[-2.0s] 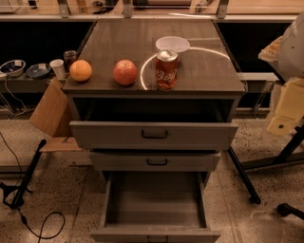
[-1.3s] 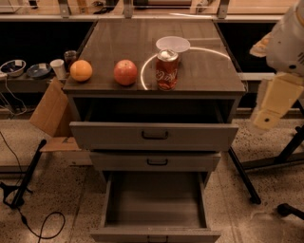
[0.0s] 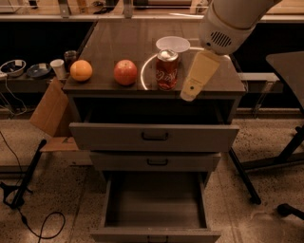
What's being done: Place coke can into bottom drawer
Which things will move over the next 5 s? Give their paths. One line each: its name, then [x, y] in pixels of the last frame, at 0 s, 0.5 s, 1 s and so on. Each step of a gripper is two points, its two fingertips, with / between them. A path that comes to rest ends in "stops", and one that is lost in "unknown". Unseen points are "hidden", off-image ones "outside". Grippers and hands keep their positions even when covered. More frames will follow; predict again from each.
red coke can: [167, 70] [167, 70] [167, 70] [167, 70] [167, 70] [167, 70] [168, 70] [167, 70] [167, 72] [168, 75] [172, 76]
robot gripper with yellow fingers: [186, 98]/[201, 44] [181, 95]/[195, 45] [171, 89]/[181, 48] [169, 85]/[175, 48] [166, 80]/[171, 47] [160, 79]/[166, 47] [154, 82]/[161, 48] [152, 84]/[158, 51] [153, 80]/[158, 58] [157, 76]/[161, 65] [161, 77]/[165, 66]

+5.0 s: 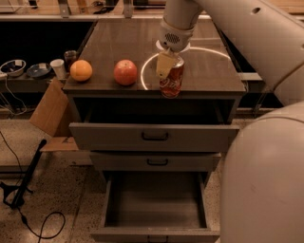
red coke can: [172, 76] [190, 90] [198, 112] [202, 138] [205, 165] [195, 173] [189, 173] [173, 179] [161, 182] [155, 190] [152, 192]
robot gripper with yellow fingers: [161, 77]/[165, 66] [178, 89]/[182, 78] [186, 109]/[190, 100] [191, 133]/[193, 127] [196, 157]/[197, 155] [187, 164]/[189, 167] [182, 164]/[184, 168] [168, 168]/[170, 175] [158, 172]/[160, 179] [152, 180]/[154, 188] [150, 182]/[152, 190]

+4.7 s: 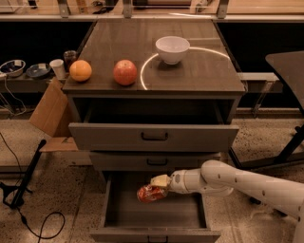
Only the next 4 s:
robot gripper with yellow fingers: [150, 182]/[152, 190] [150, 182]/[152, 190] [149, 181]/[152, 189] [149, 181]/[152, 189] [149, 183]/[152, 191] [149, 186]/[154, 194] [151, 188]/[156, 196] [152, 189]/[157, 197] [152, 189]/[157, 198]

